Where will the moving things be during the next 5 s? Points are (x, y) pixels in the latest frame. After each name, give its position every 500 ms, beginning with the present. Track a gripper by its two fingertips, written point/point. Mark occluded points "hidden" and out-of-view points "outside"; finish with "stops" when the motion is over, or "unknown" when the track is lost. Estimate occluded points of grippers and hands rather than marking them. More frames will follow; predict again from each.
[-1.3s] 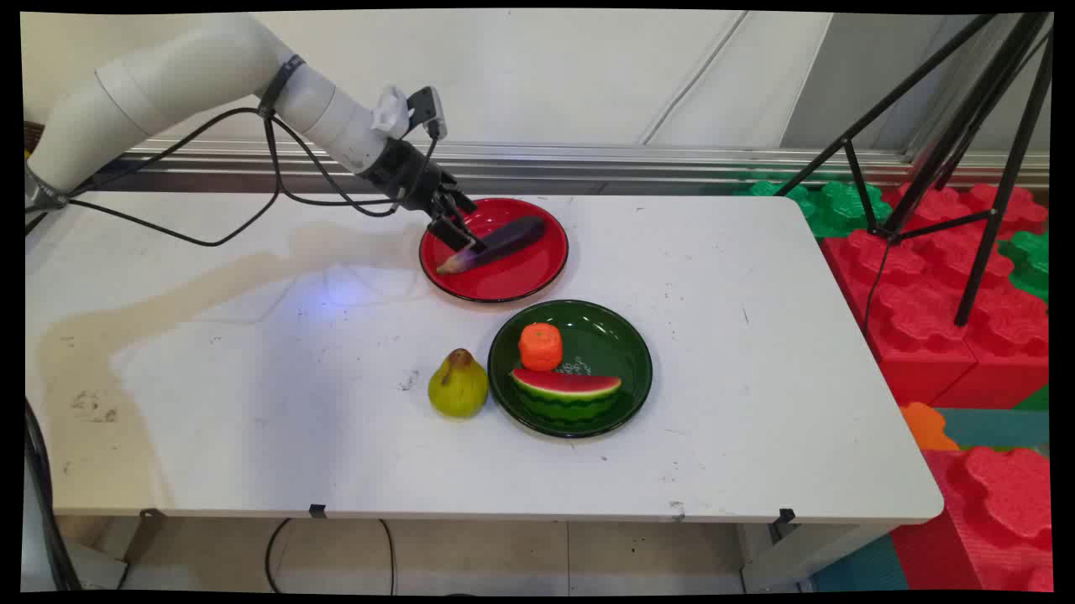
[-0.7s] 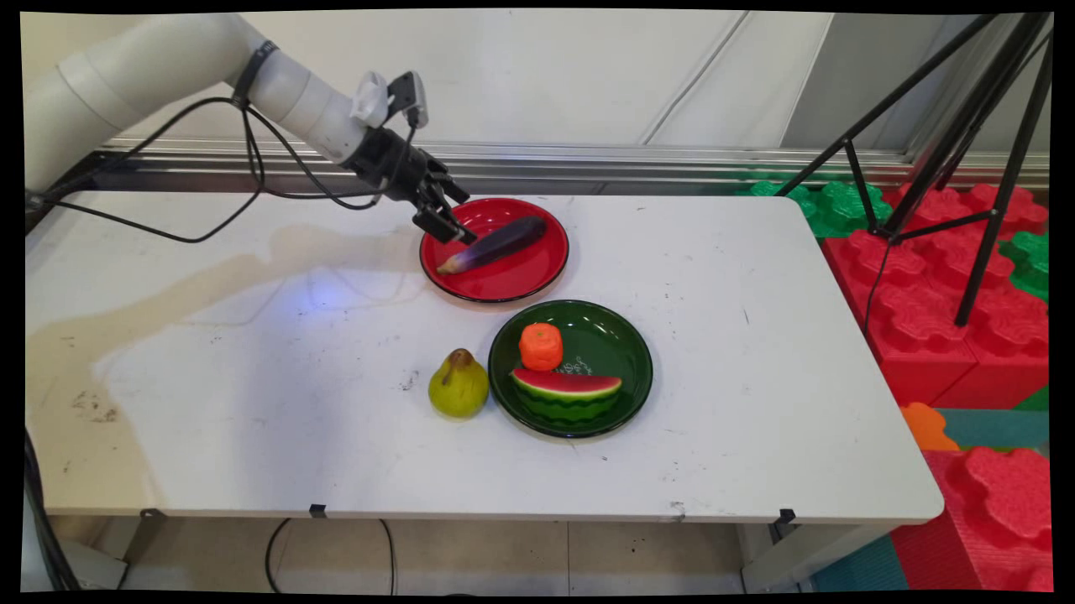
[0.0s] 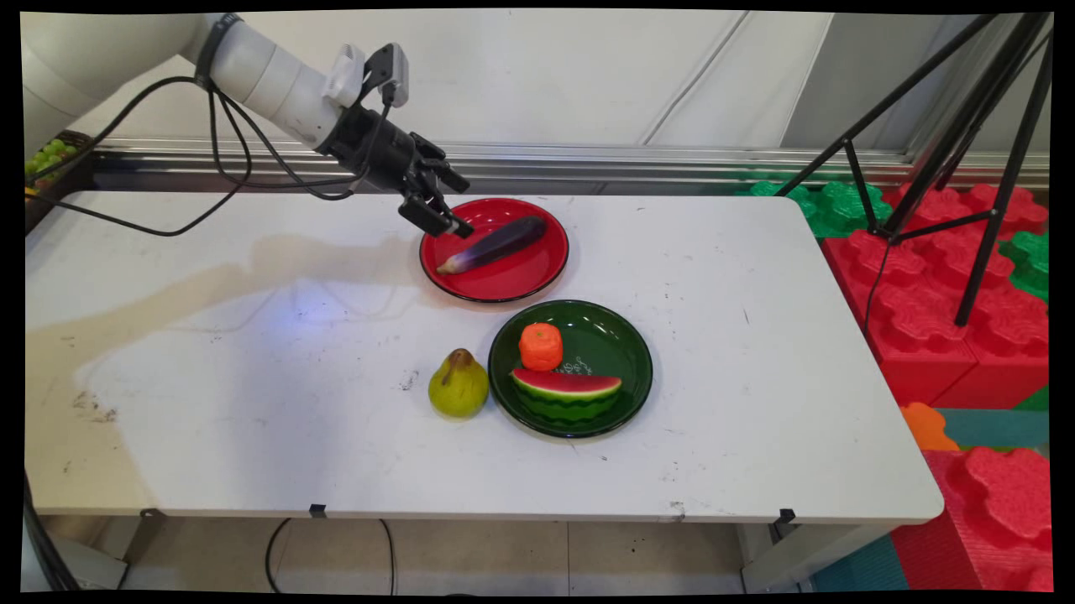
orange toy fruit: (541, 346) (541, 346) (541, 346) (541, 346) (541, 346) (541, 346) (542, 345) (543, 343) (541, 337) (531, 317) (520, 296)
robot gripper: (469, 233)/(465, 186) (486, 265)/(483, 216) (504, 296)/(502, 245) (520, 325)/(519, 274) (531, 346)/(529, 297) (536, 356)/(534, 308) (540, 358)/(538, 314) (545, 356)/(540, 320) (544, 349)/(539, 318) (533, 328)/(527, 297) (521, 308)/(514, 276)

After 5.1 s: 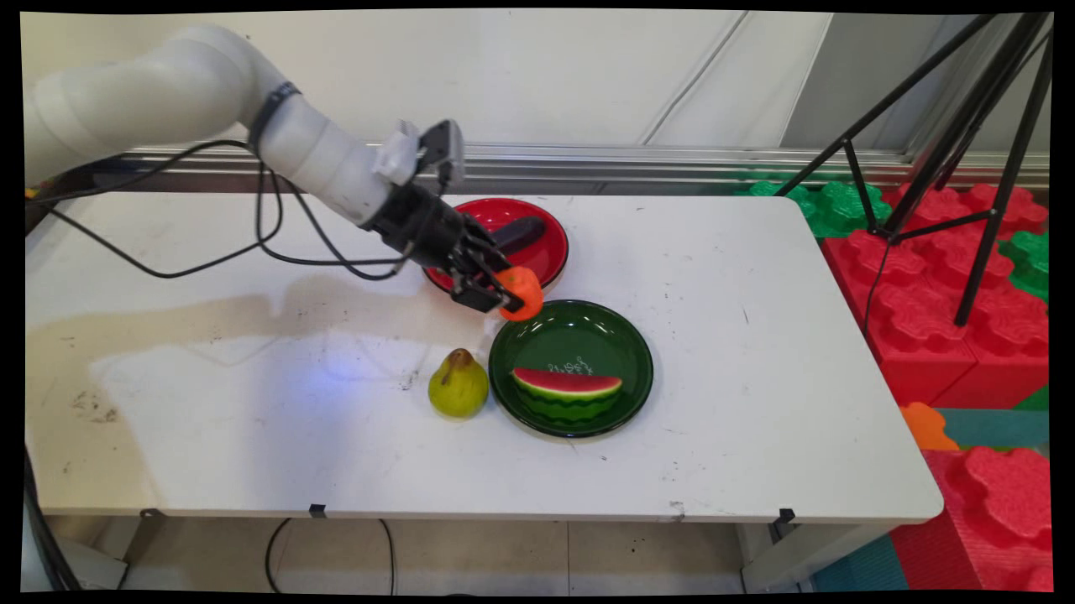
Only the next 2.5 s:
orange toy fruit: (519, 294) (472, 286) (425, 292) (396, 313) (374, 332) (368, 344)
robot gripper: (519, 305)/(512, 273) (472, 298)/(469, 266) (423, 305)/(422, 272) (394, 325)/(393, 294) (372, 344)/(374, 308) (365, 356)/(370, 310)

